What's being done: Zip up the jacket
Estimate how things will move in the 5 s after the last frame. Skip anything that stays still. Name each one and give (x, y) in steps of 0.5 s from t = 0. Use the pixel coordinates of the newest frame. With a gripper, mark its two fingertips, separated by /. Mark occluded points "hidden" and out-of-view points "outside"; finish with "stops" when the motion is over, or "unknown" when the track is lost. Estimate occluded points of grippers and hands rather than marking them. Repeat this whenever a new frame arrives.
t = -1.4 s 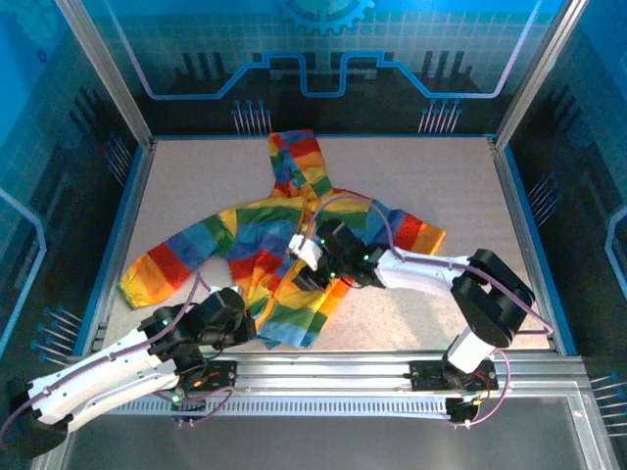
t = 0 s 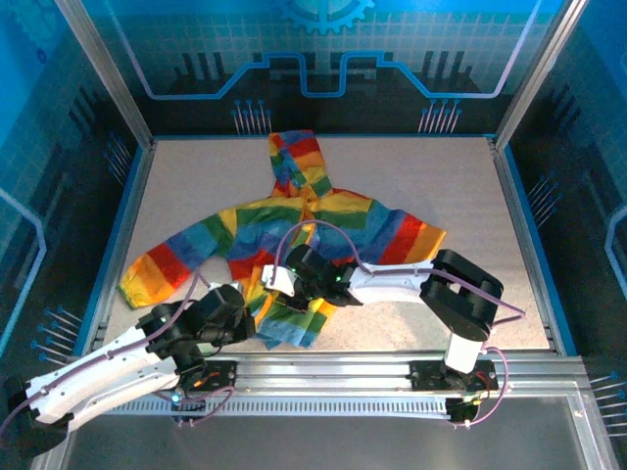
robot's left gripper: (252, 327)/(253, 327) (255, 319)/(255, 319) (252, 318)/(252, 318) (249, 319)/(249, 319) (245, 320)/(246, 320) (245, 318)/(246, 318) (248, 312)/(248, 312) (240, 315)/(240, 315) (237, 322)/(237, 322) (239, 321)/(240, 321) (256, 311)/(257, 311)
robot's right gripper: (278, 294)/(278, 294) (283, 271)/(283, 270) (286, 252)/(287, 252) (294, 230)/(294, 230) (300, 211)/(300, 210) (299, 202)/(299, 202) (298, 201)/(298, 200) (305, 204)/(305, 203) (336, 174)/(336, 174) (330, 180)/(330, 180) (337, 164)/(337, 163)

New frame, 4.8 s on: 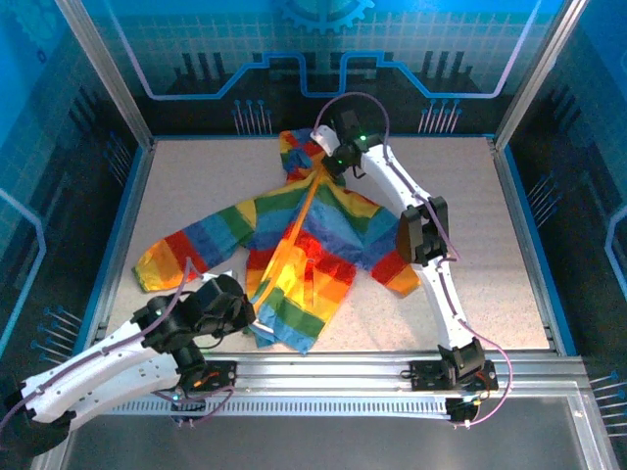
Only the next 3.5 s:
robot's left gripper: (251, 315)/(252, 315) (262, 308)/(262, 308) (242, 306)/(255, 302) (223, 241)/(250, 241) (195, 230)/(231, 226) (202, 232)/(236, 230) (205, 226)/(239, 226) (200, 216)/(234, 215)
robot's right gripper: (330, 163)/(331, 163) (341, 162)/(341, 161) (350, 146)/(363, 135) (359, 181)/(383, 165) (401, 228)/(436, 219) (412, 233)/(447, 232) (409, 231)/(443, 228) (408, 213)/(442, 210)

